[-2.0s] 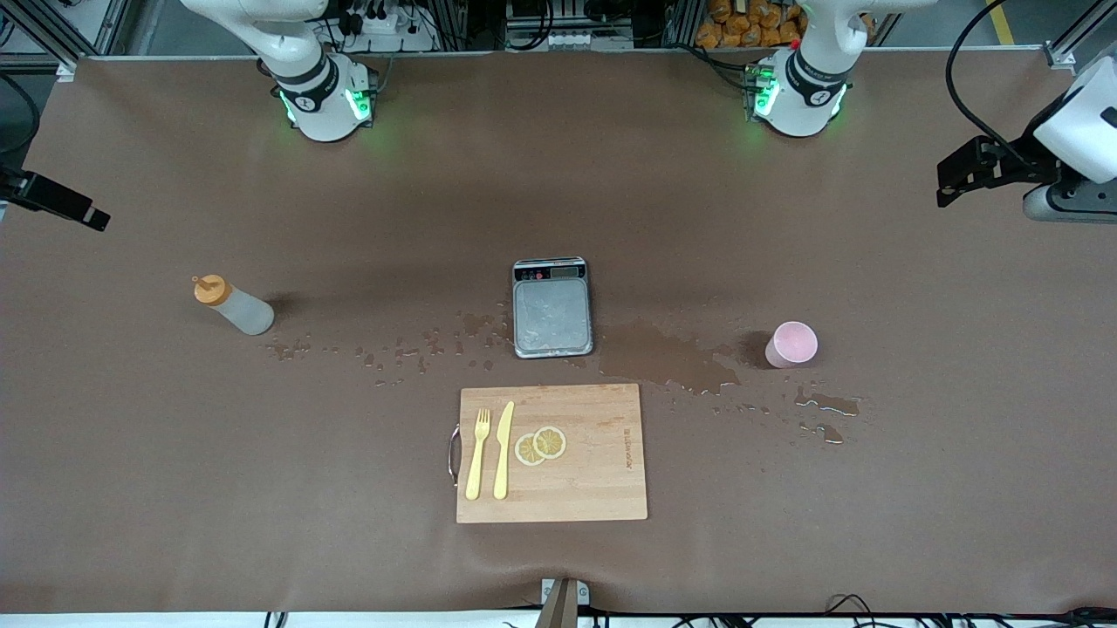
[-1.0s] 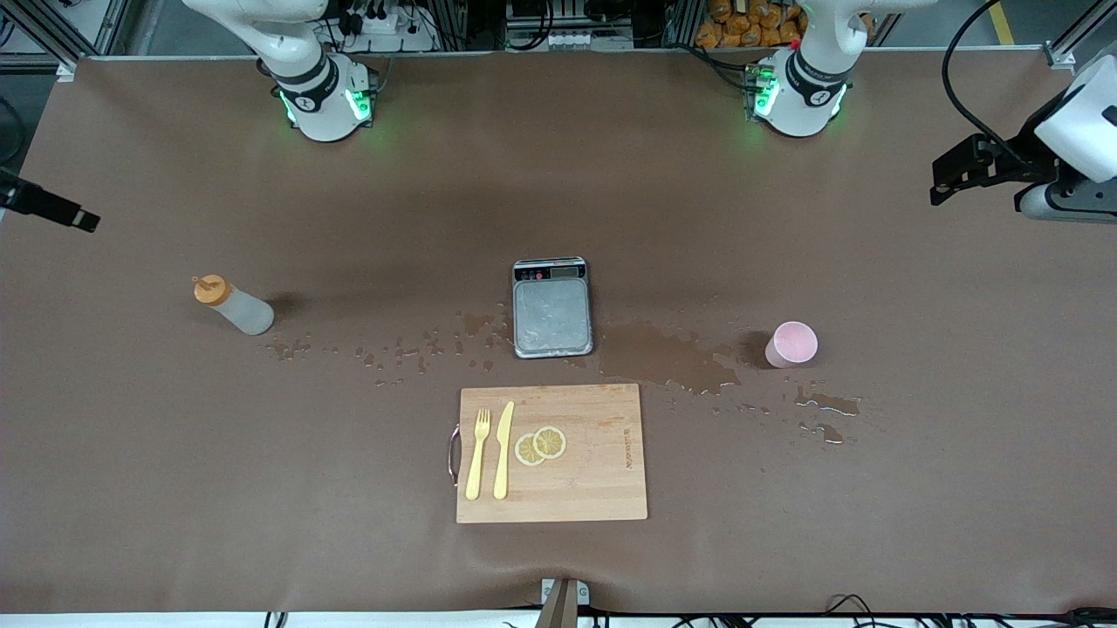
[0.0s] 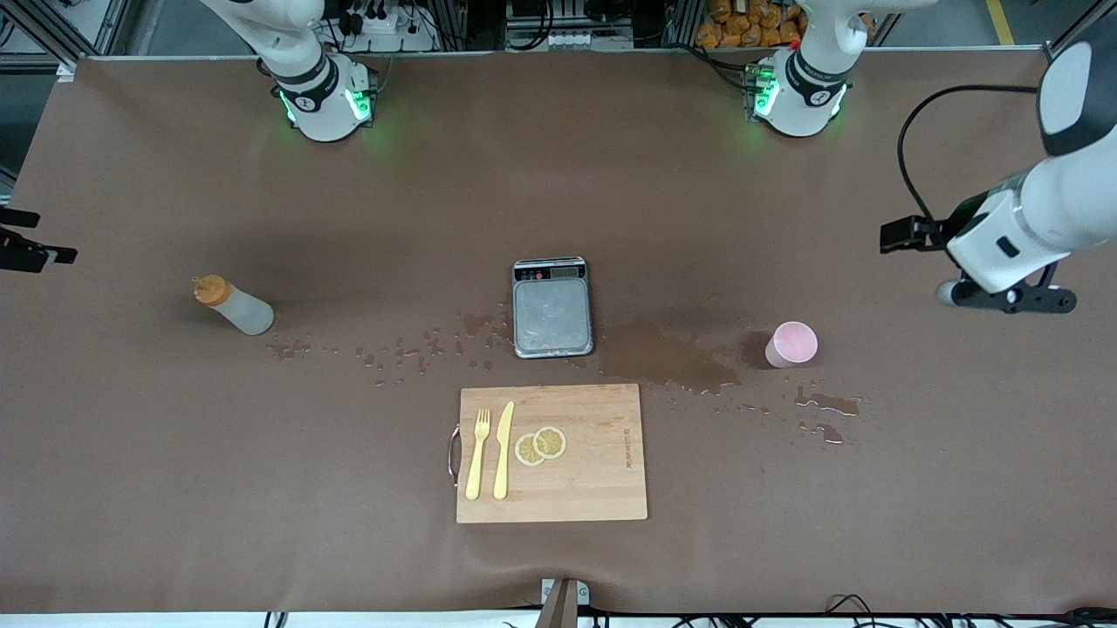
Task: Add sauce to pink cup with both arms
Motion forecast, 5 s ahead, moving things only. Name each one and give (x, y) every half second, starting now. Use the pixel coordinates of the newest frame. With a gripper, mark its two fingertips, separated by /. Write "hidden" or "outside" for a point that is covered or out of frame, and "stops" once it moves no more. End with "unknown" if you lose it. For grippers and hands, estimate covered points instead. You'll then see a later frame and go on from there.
pink cup: (791, 345) (791, 345) (791, 345) (791, 345) (791, 345) (791, 345) (791, 345) (791, 345) (789, 350) (732, 333) (648, 302)
robot's left gripper: (885, 246)/(950, 251) (844, 308)/(902, 311) (803, 326)/(856, 329) (800, 333)/(851, 335) (797, 335)/(845, 337) (792, 337)/(839, 338) (790, 343)/(826, 343) (804, 343)/(807, 343) (806, 350)/(808, 350) (750, 332)/(752, 331) (665, 299)/(667, 299)
robot's right gripper: (39, 222)/(74, 254) (88, 233)/(113, 270) (130, 248)/(142, 286) (152, 271)/(153, 313) (204, 285)/(204, 326) (213, 289)/(214, 331) (223, 289)/(225, 330) (237, 289)/(243, 330) (246, 294)/(250, 319) (248, 297)/(251, 315) (257, 305)/(262, 324)

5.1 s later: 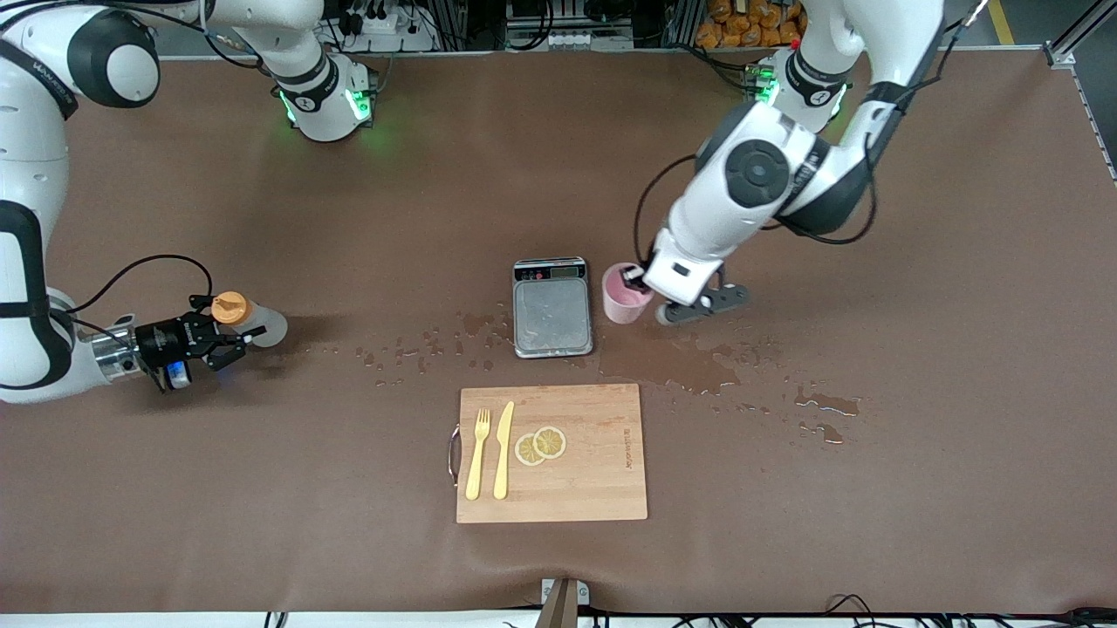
sauce bottle with orange cap: (251, 319) (260, 328) (281, 323) (301, 319) (322, 314) (348, 310) (393, 296) (424, 288) (439, 288) (445, 292) (450, 295)
pink cup: (625, 293) (558, 279) (554, 284) (549, 290) stops
robot's left gripper: (641, 288)/(643, 287) (577, 275)/(579, 274) (560, 293)/(562, 293) (557, 289)/(559, 288) (559, 290)/(561, 290) (544, 299)/(575, 289) (567, 298)/(617, 280) (662, 299)/(718, 281) (771, 303)/(832, 292) (802, 299)/(866, 290) (836, 271)/(903, 267)
robot's right gripper: (259, 308)/(266, 327) (268, 313)/(276, 335) (293, 305)/(304, 326) (307, 300)/(319, 321) (317, 300)/(328, 321) (340, 297)/(350, 318) (373, 286)/(379, 308) (405, 274)/(408, 297) (416, 270)/(417, 293) (425, 283)/(425, 306) (427, 286)/(427, 308)

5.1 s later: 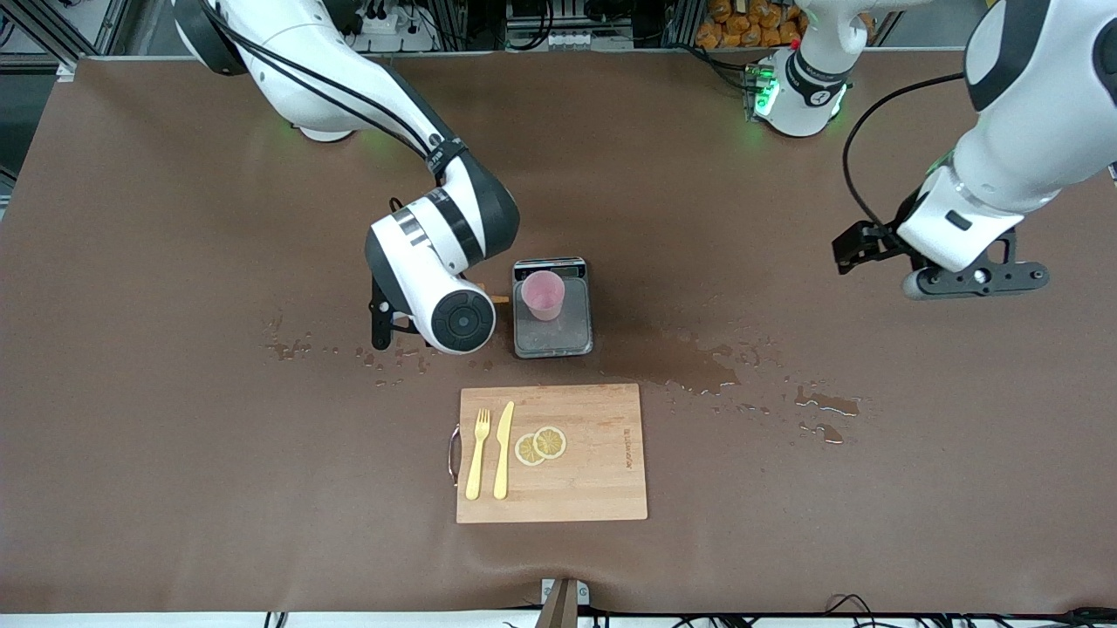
sauce bottle with orange cap: (450, 295) (469, 291) (487, 288) (440, 294) (389, 303) (315, 311) (289, 312) (263, 314) (254, 314) (259, 312) (263, 310)
robot's left gripper: (843, 268)/(910, 264) (917, 228)/(990, 230) (927, 203)/(1003, 203) (920, 208)/(994, 209) (916, 208)/(990, 209) (907, 209)/(981, 211) stops
robot's right gripper: (427, 286)/(427, 308) (432, 284)/(432, 306) (437, 278)/(438, 299) (417, 287)/(418, 308) (373, 292)/(378, 313) (311, 295)/(320, 316) (283, 297)/(294, 317) (265, 300)/(276, 318) (260, 303)/(269, 319) (260, 301)/(268, 317) (268, 298)/(277, 313)

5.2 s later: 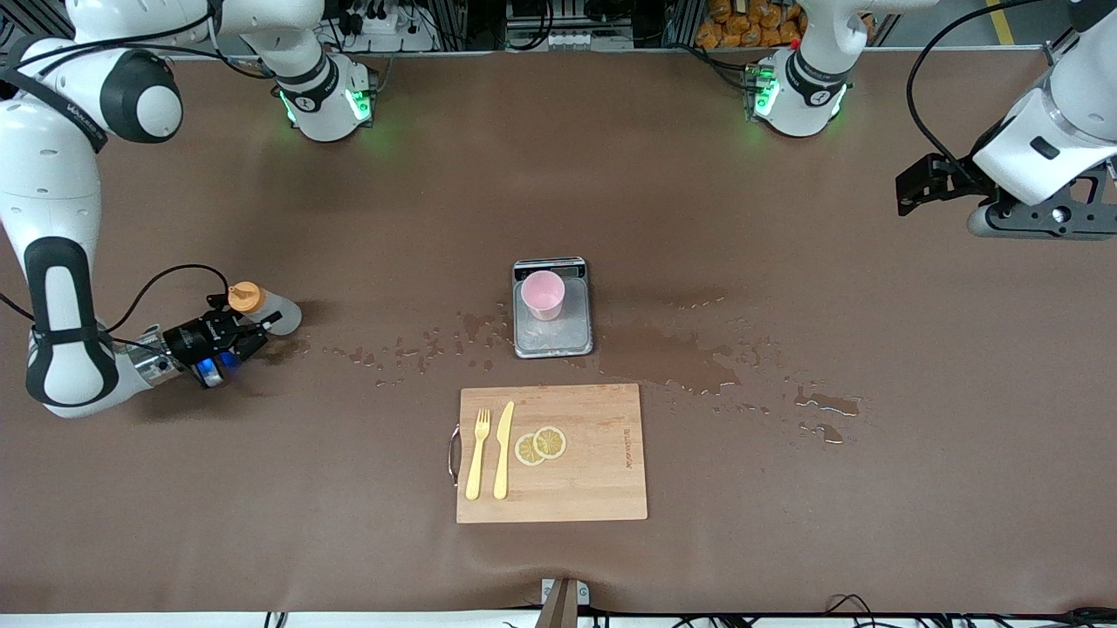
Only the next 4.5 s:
robot's right gripper: (272, 297)/(280, 312) (267, 292)/(282, 320) (224, 302)/(241, 340) (175, 298)/(199, 336) (155, 289)/(187, 322) (136, 262)/(189, 286) (124, 246)/(182, 261) (87, 211)/(151, 224) (77, 219)/(144, 230) (75, 220)/(142, 231)

